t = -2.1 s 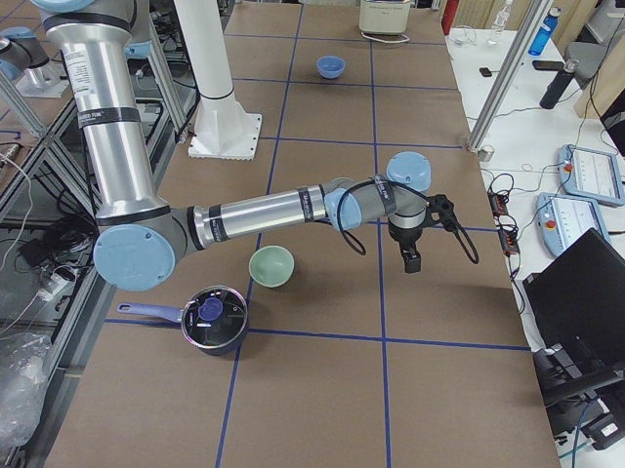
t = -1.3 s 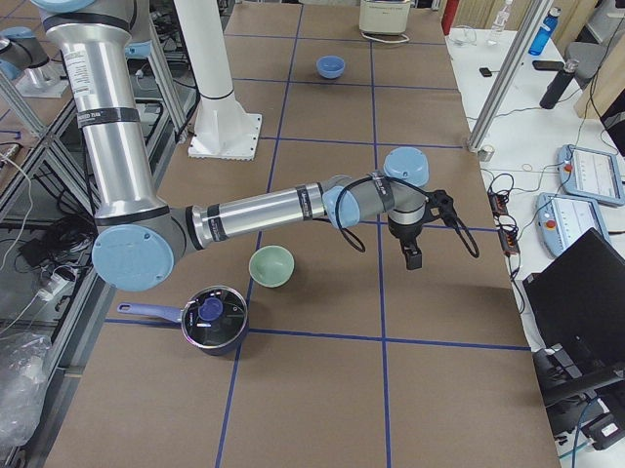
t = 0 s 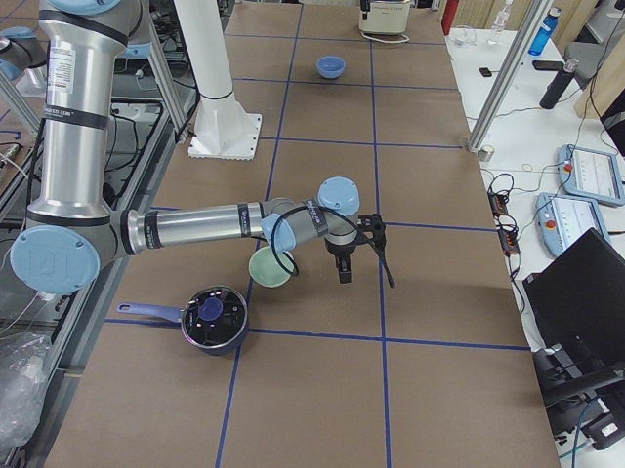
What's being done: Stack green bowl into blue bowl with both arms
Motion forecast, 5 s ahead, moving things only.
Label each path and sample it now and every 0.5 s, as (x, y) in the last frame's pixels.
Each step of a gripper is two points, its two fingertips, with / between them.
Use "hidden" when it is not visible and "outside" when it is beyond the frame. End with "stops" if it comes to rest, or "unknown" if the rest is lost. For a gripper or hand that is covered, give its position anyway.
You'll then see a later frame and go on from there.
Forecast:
blue bowl: (330, 67) (330, 67) (330, 67) (330, 67) (330, 67) (330, 67) (335, 69) (343, 68) (357, 75) (360, 94) (359, 110)
robot's left gripper: (367, 9)/(364, 17) (361, 25)/(359, 32) (349, 39)/(346, 46) (341, 50)/(338, 57) (337, 55)/(334, 61) (336, 59)/(335, 62) (335, 61)/(335, 61) (344, 60)/(343, 61) (356, 67)/(356, 67) (358, 84)/(358, 85) (357, 99)/(357, 100)
robot's right gripper: (340, 248)/(344, 278) (326, 244)/(329, 273) (312, 249)/(315, 277) (304, 254)/(306, 282) (304, 254)/(306, 282) (305, 253)/(307, 282) (305, 254)/(307, 282) (304, 255)/(305, 283) (299, 256)/(300, 283) (289, 267)/(290, 295) (285, 269)/(286, 297)

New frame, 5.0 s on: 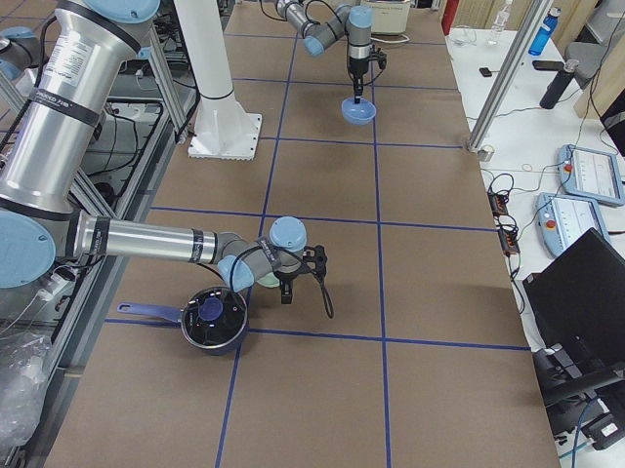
blue bowl: (358, 111) (354, 119) (349, 127) (346, 132) (346, 132) (345, 133) (345, 133) (345, 133) (345, 133) (345, 133) hidden
robot's left gripper: (356, 101)/(357, 101) (350, 115)/(350, 115) (347, 120)/(347, 120) (345, 121)/(345, 122) (346, 116)/(346, 123) (354, 102)/(354, 111) (362, 87)/(363, 95) (373, 59)/(373, 65) (372, 42)/(370, 49) (366, 32)/(363, 39) (362, 23)/(359, 30)
robot's right gripper: (285, 268)/(286, 296) (283, 264)/(284, 291) (283, 263)/(284, 291) (283, 263)/(284, 291) (282, 263)/(283, 291) (279, 266)/(280, 294) (276, 272)/(277, 299) (275, 273)/(276, 298) (275, 283)/(276, 288) (280, 278)/(280, 280) (311, 247)/(311, 249)

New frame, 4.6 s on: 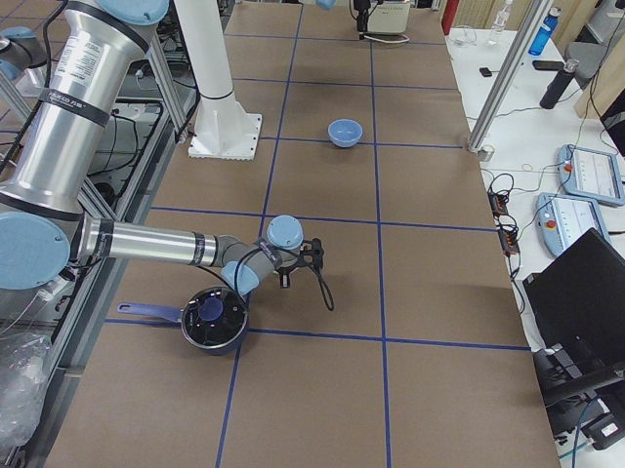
green bowl: hidden hidden hidden (359, 137) (353, 123) (353, 118) (354, 115) (351, 119) (348, 122) stops
robot's left gripper: (364, 30)/(361, 37) (363, 20)/(359, 26) (366, 6)/(363, 12) outside stops
robot's right gripper: (284, 273)/(284, 275) (322, 234)/(322, 236) (354, 174)/(354, 176) (359, 148)/(359, 150) (350, 138)/(349, 139) (349, 128)/(349, 129) (352, 129)/(352, 130) (349, 130)/(349, 131) (345, 133)/(345, 134) stops

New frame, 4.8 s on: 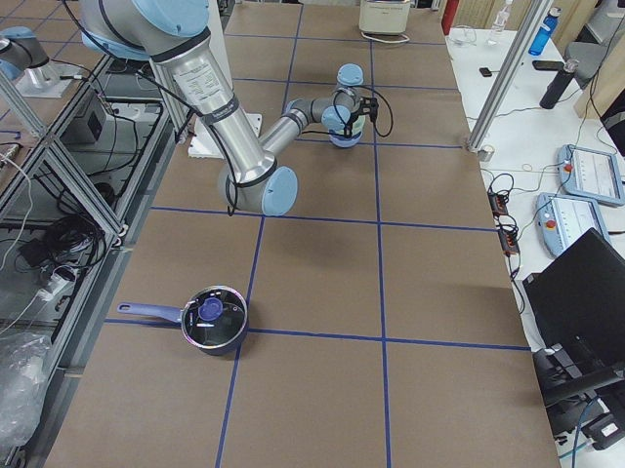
robot's right gripper: (347, 135)/(347, 136) (347, 135)/(347, 136) (347, 135)/(347, 136) (348, 134)/(348, 136) (348, 131)/(348, 138) (356, 122)/(356, 140) (391, 126)/(392, 147) (416, 162)/(421, 187) (421, 217)/(427, 245) (402, 255)/(407, 286) (402, 255)/(407, 286)

